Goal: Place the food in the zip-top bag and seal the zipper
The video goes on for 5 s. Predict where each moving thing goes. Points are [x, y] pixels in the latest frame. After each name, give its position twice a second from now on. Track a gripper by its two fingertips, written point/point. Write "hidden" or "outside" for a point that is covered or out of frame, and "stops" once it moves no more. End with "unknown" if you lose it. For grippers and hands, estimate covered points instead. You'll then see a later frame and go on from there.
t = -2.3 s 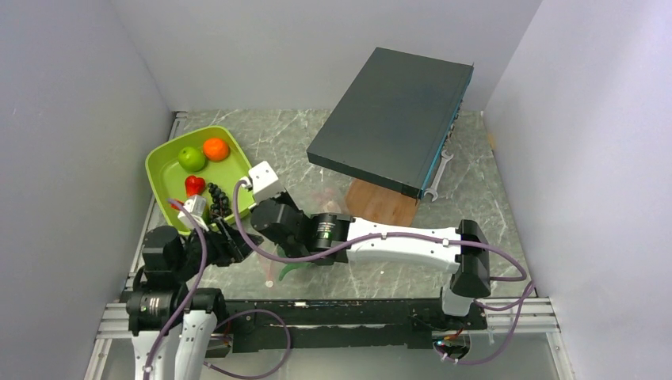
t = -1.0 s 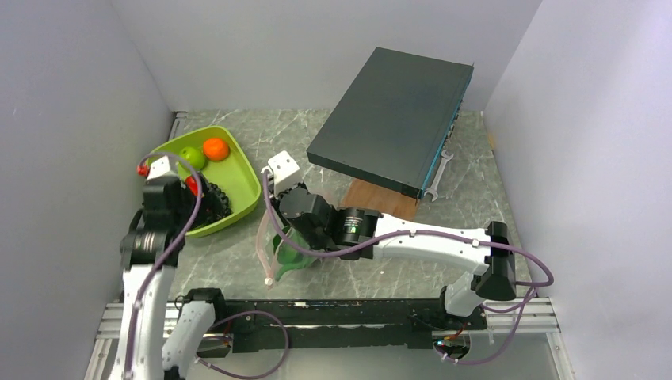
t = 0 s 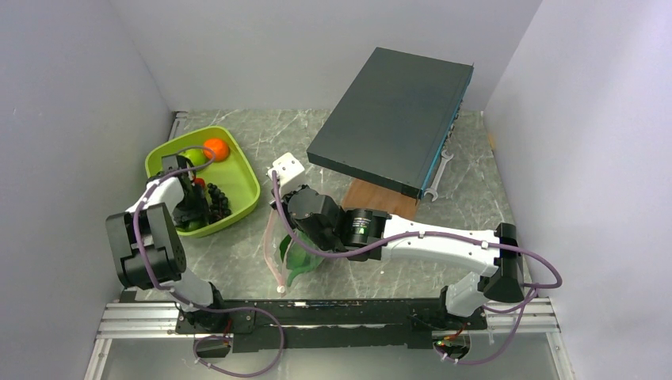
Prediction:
clear zip-top bag: [297, 244] [297, 244] [292, 240] [289, 236] [288, 234] [287, 235] [285, 236] [281, 237] stops
orange-green mango: [193, 216] [193, 205] [236, 204] [254, 231] [266, 244] [268, 247] [267, 249] [263, 251] [262, 247] [263, 243] [265, 238]
green leafy vegetable: [300, 257] [300, 257] [294, 255] [290, 252] [286, 248] [285, 249] [284, 251] [282, 253] [280, 255] stops
robot's left gripper: [187, 226]/[203, 220] [184, 206]/[201, 200] [241, 223]/[253, 220] [253, 245]/[264, 249] [262, 255]/[273, 255] [265, 258]/[274, 258] [263, 261]/[272, 262] [262, 263]/[271, 265] [262, 265]/[271, 266] [267, 264]/[276, 261] [264, 250]/[275, 242]
robot's right gripper: [278, 196]/[278, 196] [277, 196]/[277, 196] [272, 190]/[272, 190] [265, 183]/[265, 183] [265, 190]/[265, 190] [266, 195]/[266, 195] [260, 199]/[260, 199] [260, 200]/[260, 200] [259, 200]/[259, 200] [259, 208]/[259, 208] [259, 213]/[259, 213]

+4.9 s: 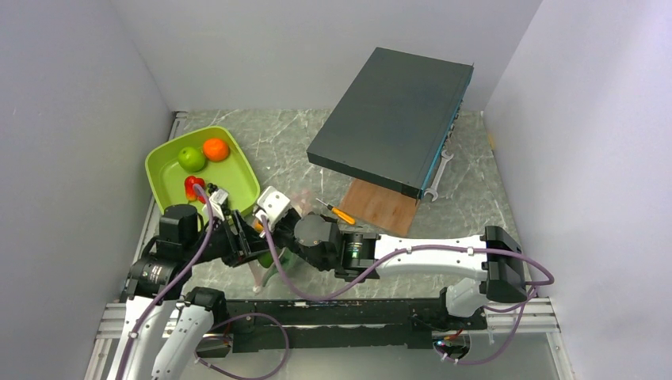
clear zip-top bag: [279, 241] [280, 239] [279, 241] [273, 242] [267, 241] [271, 240] [281, 242] [290, 243] [315, 243] [322, 239] [319, 228]
orange-green mango: [264, 239] [269, 233] [267, 235] [263, 240] [259, 240] [264, 237] [279, 232] [296, 232] [320, 230] [317, 233] [310, 228]
green leafy vegetable: [278, 258] [282, 257] [284, 258] [275, 258] [267, 255] [271, 254] [280, 253] [287, 256] [314, 254] [327, 249] [327, 239]
robot's left gripper: [267, 251]/[276, 244] [260, 250]/[271, 244] [262, 248]/[267, 246] [262, 235]/[269, 230] [261, 231]/[266, 223] [246, 236]/[257, 227] [212, 232]/[230, 228] [210, 234]/[234, 224] [207, 208]/[236, 196] [184, 190]/[206, 171] [176, 192]/[199, 181]
robot's right gripper: [258, 213]/[258, 213] [262, 203]/[262, 203] [258, 206]/[258, 206] [253, 211]/[253, 211] [252, 219]/[252, 219] [257, 211]/[257, 211] [266, 193]/[266, 193] [289, 197]/[289, 197] [338, 185]/[338, 185] [303, 193]/[303, 193] [304, 186]/[304, 186]

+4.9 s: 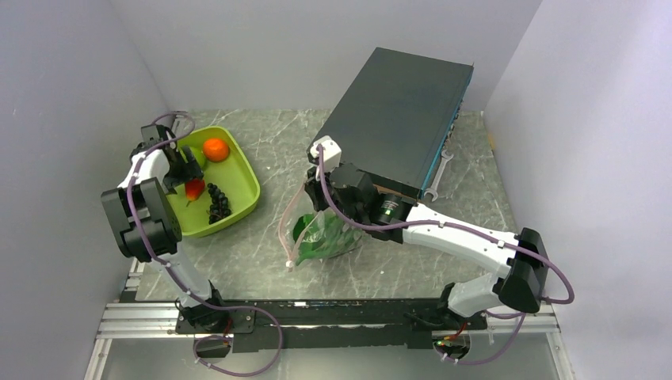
clear zip-top bag: [319, 228] [319, 229] [319, 228] [318, 229] [316, 231] [314, 233] [312, 233] [307, 232] stops
red pear-shaped fruit: [194, 188] [191, 188] [223, 187] [252, 192] [274, 205] [296, 217] [301, 221] [298, 234] [299, 235] [306, 240] [309, 243]
green leafy vegetable: [327, 239] [327, 240] [327, 239] [325, 239] [321, 241] [317, 243] [315, 244] [312, 243] [311, 243] [307, 245] [306, 247]
robot's left gripper: [177, 191]/[199, 180] [188, 194]/[201, 189] [194, 180]/[209, 175] [262, 220]/[273, 221] [290, 233]/[300, 235] [294, 234]/[304, 235] [302, 232]/[312, 230] [284, 232]/[302, 230] [282, 233]/[293, 232] [293, 227]/[295, 227] [293, 219]/[299, 219]
robot's right gripper: [304, 185]/[304, 185] [303, 188]/[303, 188] [303, 189]/[303, 189] [299, 185]/[299, 185] [291, 192]/[291, 192] [293, 192]/[293, 192] [292, 196]/[292, 196] stops

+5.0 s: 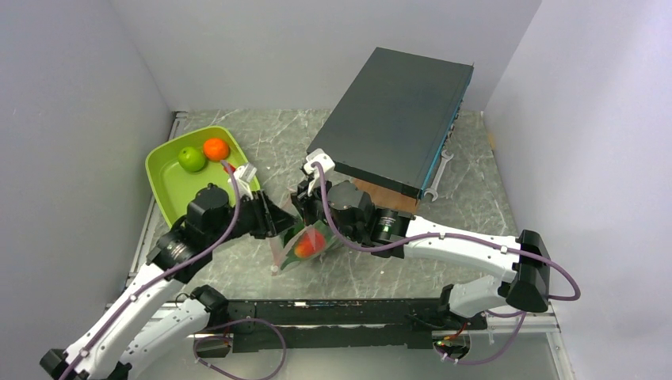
clear zip-top bag: [304, 233] [309, 234] [314, 233] [315, 232] [314, 231] [313, 232] [312, 233] [313, 233] [314, 236] [321, 238] [322, 238]
orange-green mango: [298, 229] [302, 228] [306, 228] [306, 227] [304, 226] [304, 226] [304, 227] [306, 227] [308, 229] [314, 231] [317, 232]
red pear-shaped fruit: [309, 244] [314, 243] [319, 241] [321, 240] [320, 238] [321, 238] [321, 238] [323, 238] [325, 240] [332, 241] [335, 240]
green leafy vegetable: [306, 247] [309, 247] [314, 247] [315, 247] [313, 246] [312, 247] [311, 248] [311, 248] [312, 251] [319, 251] [321, 251]
robot's left gripper: [292, 220]/[298, 220] [294, 247]/[299, 247] [303, 251]/[312, 254] [306, 246]/[314, 249] [306, 244]/[313, 246] [307, 246]/[307, 246] [303, 241]/[314, 244] [246, 231]/[268, 234] [217, 214]/[251, 208] [200, 176]/[216, 153] [214, 164]/[215, 140]
robot's right gripper: [288, 196]/[288, 196] [289, 195]/[289, 195] [289, 196]/[289, 196] [293, 194]/[293, 194] [291, 196]/[291, 196] [288, 194]/[288, 194] [290, 192]/[290, 192] [299, 191]/[299, 191] [300, 196]/[300, 196] [304, 197]/[304, 197] [307, 197]/[307, 197]

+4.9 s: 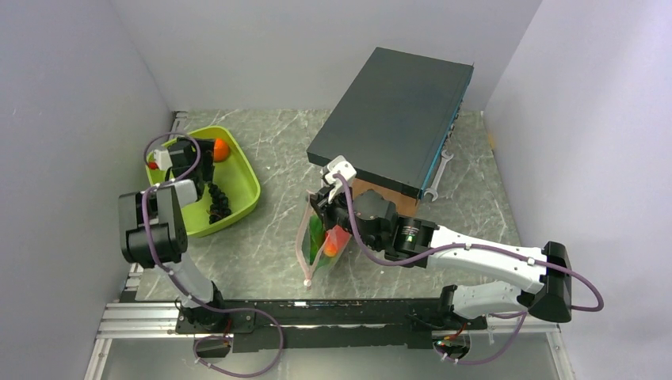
clear zip-top bag: [322, 238] [322, 238] [323, 238] [321, 237] [309, 231] [301, 231] [293, 230] [286, 227] [290, 228] [293, 230] [295, 231]
orange-green mango: [317, 232] [317, 232] [318, 231] [317, 230] [303, 227] [295, 232] [285, 234] [273, 232] [278, 232] [284, 232] [287, 232]
red pear-shaped fruit: [335, 240] [335, 240] [336, 239] [334, 239] [322, 236] [314, 235] [305, 234] [295, 232] [300, 232] [305, 232] [309, 232]
orange: [217, 149] [217, 148] [216, 145] [218, 148] [242, 178] [264, 208] [280, 226] [284, 219] [286, 217] [289, 215] [292, 214]
green leafy vegetable: [321, 251] [321, 251] [322, 251] [320, 250] [307, 247] [301, 247] [292, 245] [277, 239] [283, 241] [289, 243] [293, 245]
robot's left gripper: [212, 165]/[213, 140] [215, 164]/[214, 141] [215, 156]/[214, 145] [213, 153]/[216, 142] [229, 189]/[240, 186] [250, 230]/[261, 232] [266, 218]/[278, 220] [272, 210]/[284, 208] [258, 217]/[280, 221] [264, 228]/[277, 230] [278, 226]/[278, 226]
robot's right gripper: [307, 197]/[307, 197] [307, 196]/[307, 196] [309, 195]/[309, 195] [308, 194]/[308, 194] [290, 186]/[290, 186] [274, 186]/[274, 186] [268, 191]/[268, 191] [271, 191]/[271, 191] [277, 187]/[277, 187] [279, 192]/[279, 192] [270, 199]/[277, 195]

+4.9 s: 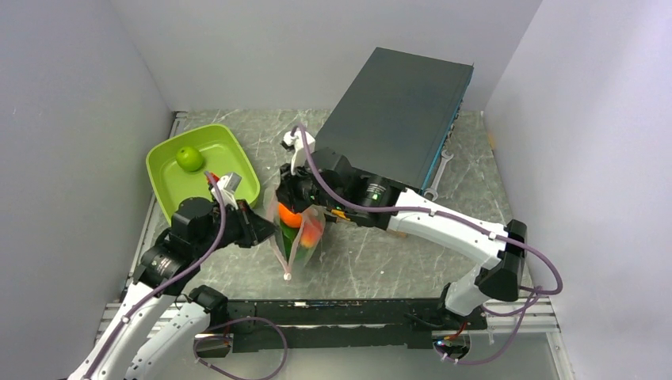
clear zip-top bag: [296, 231] [289, 227] [284, 221] [275, 219] [263, 218] [252, 218] [257, 219] [268, 222] [270, 224] [270, 227] [267, 232]
orange-green mango: [289, 232] [281, 231] [278, 227] [271, 226] [262, 226] [254, 227] [257, 227] [265, 229] [266, 231] [267, 235] [266, 239]
red pear-shaped fruit: [310, 232] [306, 230] [305, 229] [298, 225] [288, 221] [278, 216] [278, 211] [283, 211] [285, 216] [282, 216] [277, 218]
orange: [291, 213] [290, 210] [288, 206] [280, 206] [268, 209] [255, 211] [252, 213] [255, 215] [256, 219] [253, 224] [249, 230]
green leafy vegetable: [294, 245] [287, 243] [284, 239] [277, 238] [269, 237] [260, 236] [266, 235] [277, 235] [279, 236] stops
robot's left gripper: [279, 227]/[279, 227] [269, 227]/[269, 227] [264, 221]/[264, 221] [259, 216]/[259, 216] [256, 215]/[256, 215] [242, 220]/[243, 219] [212, 207]/[230, 216] [278, 199]/[285, 230] [289, 216]/[292, 235] [289, 224]/[289, 224] [286, 230]/[286, 230]
robot's right gripper: [273, 197]/[275, 196] [271, 227]/[297, 198] [295, 245]/[316, 214] [280, 268]/[305, 241] [260, 263]/[285, 244] [275, 244]/[275, 243] [280, 231]/[280, 230] [292, 225]/[292, 224] [293, 228]/[293, 227] [296, 228]/[298, 219] [298, 224]/[298, 222]

